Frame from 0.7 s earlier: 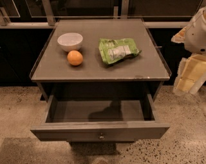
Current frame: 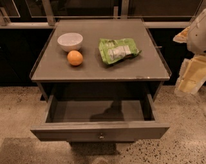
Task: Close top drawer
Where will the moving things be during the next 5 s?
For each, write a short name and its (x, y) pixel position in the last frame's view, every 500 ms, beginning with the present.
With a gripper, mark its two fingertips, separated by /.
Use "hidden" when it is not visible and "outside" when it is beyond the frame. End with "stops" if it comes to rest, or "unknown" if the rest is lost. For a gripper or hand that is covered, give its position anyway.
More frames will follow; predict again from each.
gray top drawer: (101, 113) (101, 113) (101, 113) (101, 113) (101, 113) (101, 113) (101, 113) (101, 112) (101, 108) (101, 104) (101, 101)
robot gripper: (174, 40)/(179, 94) (166, 69)/(170, 120) (159, 98)/(161, 146) (151, 122)/(152, 163) (145, 136)/(146, 161) (139, 149)/(140, 159) (135, 147)/(135, 150) (132, 138)/(132, 141) (131, 131)/(132, 134) (130, 125)/(131, 128) (128, 120)/(129, 122)

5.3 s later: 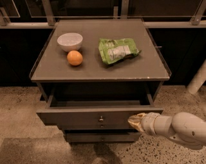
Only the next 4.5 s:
gray top drawer: (100, 101) (101, 97) (101, 95) (101, 92) (101, 90) stops
robot gripper: (128, 119)/(128, 121) (128, 117)/(129, 120) (128, 115)/(129, 118) (128, 112)/(129, 115) (126, 108)/(127, 111) (128, 109)/(128, 111) (128, 108)/(129, 110) (147, 109)/(147, 111) (165, 110)/(165, 113) (177, 102)/(163, 125)

